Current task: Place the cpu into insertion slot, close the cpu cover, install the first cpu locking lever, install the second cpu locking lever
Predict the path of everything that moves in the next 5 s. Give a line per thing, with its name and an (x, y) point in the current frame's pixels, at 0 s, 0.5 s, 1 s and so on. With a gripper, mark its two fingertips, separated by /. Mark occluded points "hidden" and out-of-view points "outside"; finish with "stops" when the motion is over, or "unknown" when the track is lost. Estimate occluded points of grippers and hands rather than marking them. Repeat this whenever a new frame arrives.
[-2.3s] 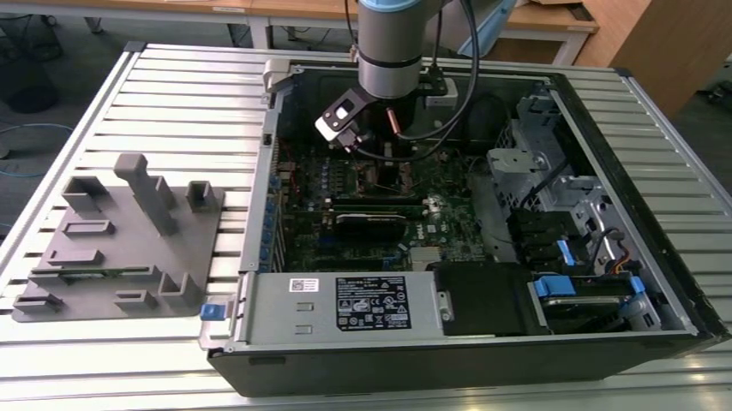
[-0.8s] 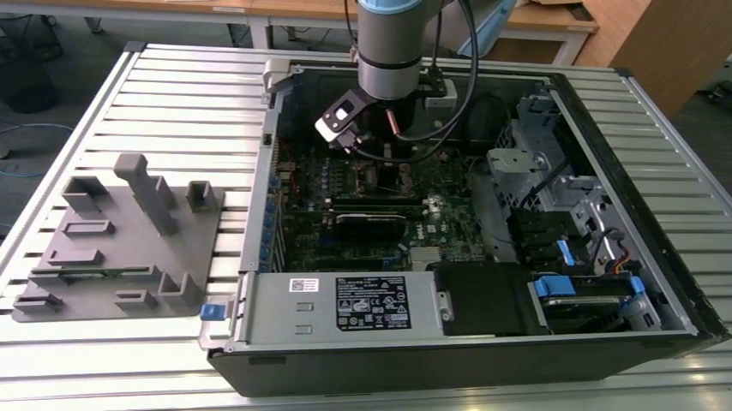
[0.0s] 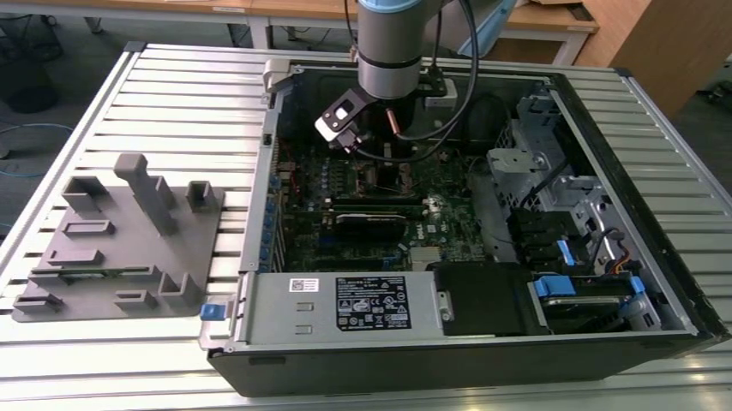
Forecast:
gripper: (384, 200)/(382, 178) (385, 198)/(382, 176) (385, 195)/(382, 172) (386, 193)/(383, 170) (386, 193)/(383, 170) (385, 190)/(383, 174) (385, 187)/(384, 179) stops

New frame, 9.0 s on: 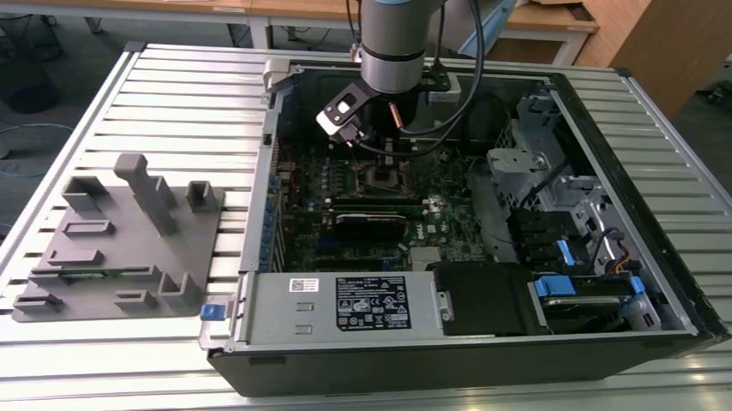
gripper: (384, 188)/(384, 187) (384, 188)/(384, 188) (384, 188)/(384, 188) (384, 186)/(384, 186) (384, 183)/(384, 182) (385, 178)/(385, 178) stops

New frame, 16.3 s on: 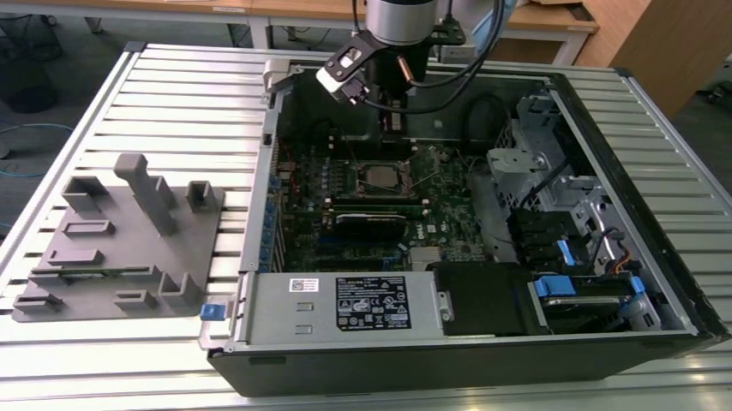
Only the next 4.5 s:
gripper: (388, 161)/(388, 161) (391, 161)/(391, 160) (394, 161)/(394, 160) (396, 161)/(396, 160) (399, 161)/(399, 160) (400, 161)/(400, 160) stops

